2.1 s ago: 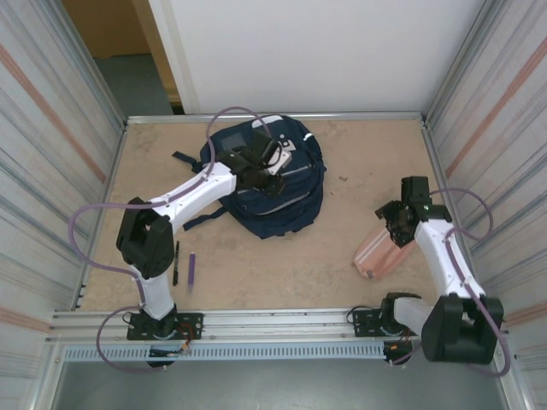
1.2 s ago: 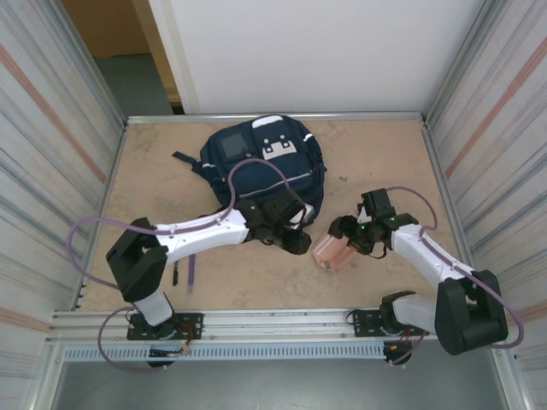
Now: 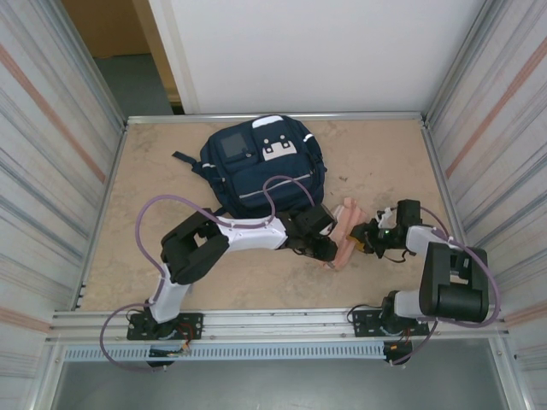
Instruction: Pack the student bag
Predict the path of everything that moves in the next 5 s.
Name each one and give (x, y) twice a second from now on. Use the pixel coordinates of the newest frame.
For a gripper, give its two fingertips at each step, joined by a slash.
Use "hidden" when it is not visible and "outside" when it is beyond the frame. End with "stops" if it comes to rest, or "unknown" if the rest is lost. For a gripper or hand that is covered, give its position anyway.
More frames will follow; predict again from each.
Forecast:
navy blue backpack: (265, 175) (265, 175) (265, 175) (266, 177) (267, 181) (268, 185) stops
pink pencil case: (342, 233) (346, 224) (350, 215) (343, 206) (318, 199) (293, 192) (278, 188) hidden hidden hidden hidden
robot's left gripper: (324, 251)/(333, 254) (302, 195)/(315, 202) (276, 191)/(288, 201) (272, 193)/(276, 196) (277, 163)/(277, 164) (276, 159)/(276, 160) (280, 164)/(281, 164) (282, 166)/(283, 167) (269, 166)/(269, 166) (272, 172)/(276, 174) (246, 193)/(258, 196)
robot's right gripper: (347, 236)/(350, 240) (360, 213)/(360, 213) (361, 213)/(361, 213) (361, 214)/(362, 214) (327, 215)/(327, 215) (299, 193)/(299, 193) (288, 185)/(288, 186) (266, 173)/(266, 176) (273, 167)/(276, 180) (310, 169)/(318, 180) (347, 177)/(357, 185)

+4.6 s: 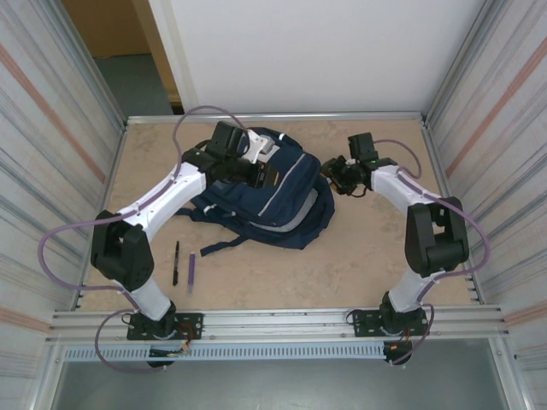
navy blue backpack: (267, 188) (267, 188) (267, 188) (267, 188) (272, 195) (277, 200) (281, 202) (282, 204) (282, 204) (278, 202) (276, 192)
robot's left gripper: (272, 175)/(277, 178) (232, 199)/(246, 199) (221, 212)/(236, 206) (228, 207)/(232, 205) (241, 206)/(241, 205) (257, 221)/(257, 221) (262, 222)/(262, 221) (261, 224)/(261, 223) (262, 225)/(263, 224) (254, 219)/(254, 219) (238, 210)/(239, 210)
robot's right gripper: (322, 173)/(330, 183) (345, 182)/(355, 188) (314, 196)/(325, 198) (291, 207)/(302, 206) (259, 222)/(271, 220) (282, 197)/(293, 195) (278, 240)/(289, 240) (267, 239)/(278, 240) (267, 238)/(268, 238) (278, 238)/(279, 238) (296, 240)/(297, 240)

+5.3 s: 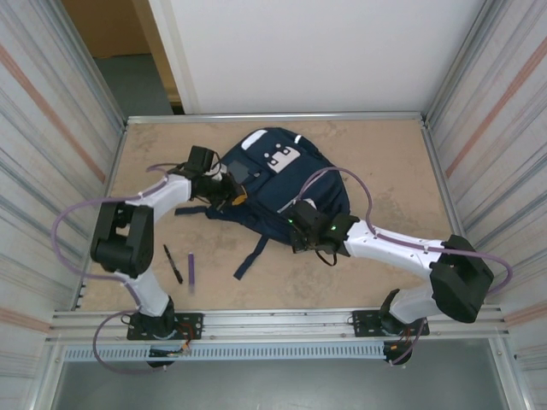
robot's left gripper: (244, 196)/(244, 195) (229, 191)/(236, 183) (239, 216)/(246, 206) (244, 210)/(244, 210) (230, 196)/(230, 195) (214, 194)/(224, 184) (229, 216)/(237, 205) (233, 204)/(234, 204) (234, 199)/(235, 199) (229, 202)/(234, 197) (220, 210)/(228, 202)
robot's right gripper: (299, 237)/(299, 237) (259, 225)/(260, 225) (253, 232)/(253, 232) (260, 235)/(260, 235) (304, 226)/(304, 226) (269, 223)/(269, 223) (248, 231)/(248, 231) (266, 230)/(266, 230) (316, 210)/(316, 210) (323, 203)/(332, 203) (298, 198)/(311, 188)

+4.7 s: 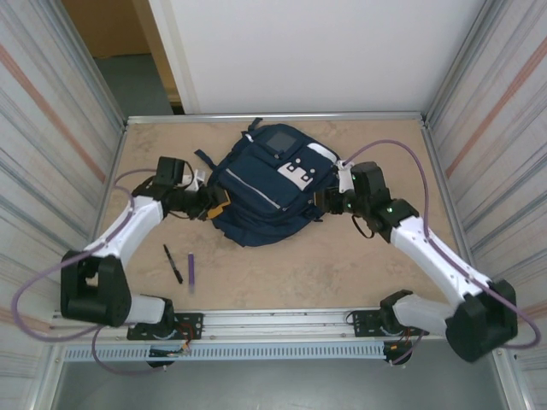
navy blue backpack: (273, 185) (273, 185) (274, 185) (277, 183) (275, 186) (272, 191) (274, 195) (278, 198) (284, 202) (288, 203) (291, 205)
robot's left gripper: (221, 208)/(228, 202) (229, 202)/(237, 193) (235, 200)/(241, 194) (244, 191)/(244, 191) (245, 195)/(245, 194) (242, 197)/(243, 197) (242, 201)/(243, 201) (243, 204)/(243, 204) (248, 203)/(248, 202) (249, 201)/(250, 201) (241, 207)/(247, 200)
robot's right gripper: (317, 195)/(329, 192) (292, 206)/(302, 195) (289, 211)/(297, 199) (293, 217)/(297, 205) (297, 214)/(303, 201) (292, 219)/(296, 210) (291, 226)/(293, 219) (288, 227)/(288, 226) (278, 241)/(279, 240) (266, 248)/(268, 248) (252, 236)/(260, 238)

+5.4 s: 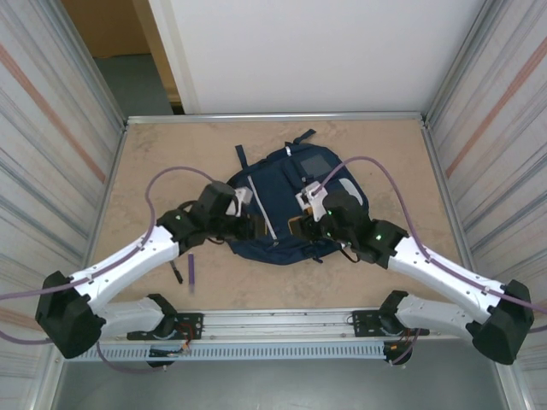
navy blue backpack: (291, 205) (291, 205) (291, 205) (291, 204) (291, 202) (291, 204) (294, 206) (300, 206) (304, 207) stops
robot's left gripper: (255, 228)/(264, 227) (266, 247)/(275, 251) (262, 247)/(272, 253) (261, 240)/(269, 253) (265, 233)/(272, 248) (266, 224)/(274, 232) (268, 225)/(268, 225) (243, 216)/(243, 216) (248, 209)/(258, 225) (262, 220)/(267, 230) (264, 226)/(264, 227)
robot's right gripper: (291, 222)/(303, 213) (299, 245)/(300, 228) (286, 241)/(285, 227) (288, 225)/(288, 225) (285, 220)/(285, 220) (280, 220)/(280, 220) (282, 221)/(282, 221) (291, 223)/(291, 223) (297, 224)/(297, 224) stops

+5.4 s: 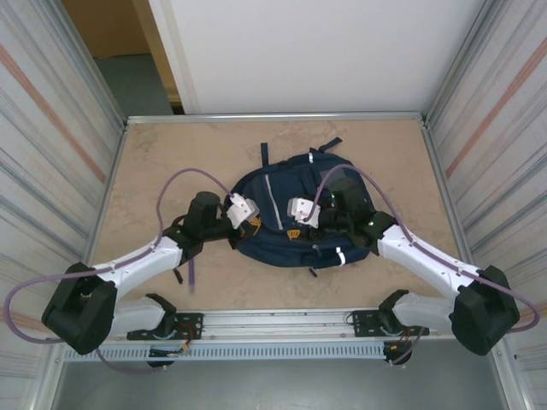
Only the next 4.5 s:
navy blue backpack: (302, 211) (309, 214) (322, 221) (320, 226) (310, 224) stops
purple highlighter: (191, 272) (191, 272) (191, 272) (191, 272) (191, 272) (191, 272) (191, 272) (191, 272) (222, 263) (252, 253)
robot's left gripper: (259, 222)/(260, 223) (269, 227)/(269, 227) (265, 217)/(265, 217) (269, 223)/(269, 223) (259, 217)/(259, 217) (232, 200)/(242, 203) (194, 256)/(210, 249) (184, 266)/(198, 258) (192, 262)/(195, 260) (240, 237)/(243, 235)
robot's right gripper: (288, 231)/(291, 209) (283, 230)/(283, 229) (287, 248)/(288, 229) (288, 227)/(288, 226) (287, 233)/(286, 231) (288, 221)/(288, 220) (288, 222)/(288, 220) (288, 225)/(288, 223) (291, 222)/(291, 220) (289, 216)/(290, 214)

